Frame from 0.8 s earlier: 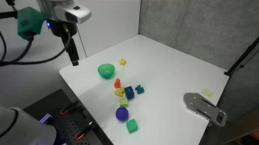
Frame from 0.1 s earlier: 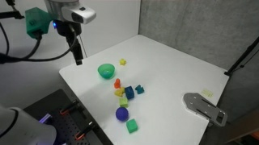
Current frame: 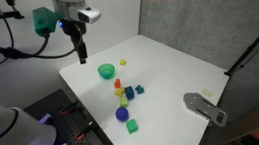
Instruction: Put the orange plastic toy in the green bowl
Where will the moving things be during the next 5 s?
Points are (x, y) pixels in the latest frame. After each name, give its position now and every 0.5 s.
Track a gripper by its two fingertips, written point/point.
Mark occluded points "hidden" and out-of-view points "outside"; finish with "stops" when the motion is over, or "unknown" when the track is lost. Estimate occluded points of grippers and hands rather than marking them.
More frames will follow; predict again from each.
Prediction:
orange plastic toy: (117, 84) (117, 84) (117, 84) (117, 84) (117, 84) (117, 84) (118, 84) (119, 82) (116, 78) (112, 75) (107, 71)
gripper: (82, 64)/(78, 52) (100, 63)/(96, 53) (111, 68)/(107, 60) (115, 73)/(112, 65) (117, 78)/(115, 71) (119, 82)/(117, 76) (118, 85)/(116, 79) (119, 82)/(118, 79) (118, 70)/(117, 68) (111, 59)/(109, 56) (109, 54)/(106, 49)

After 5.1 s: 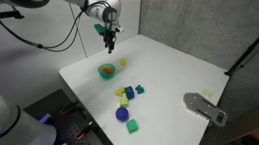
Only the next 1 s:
gripper: (110, 53)/(106, 48) (112, 48)/(108, 42) (117, 43)/(112, 38)

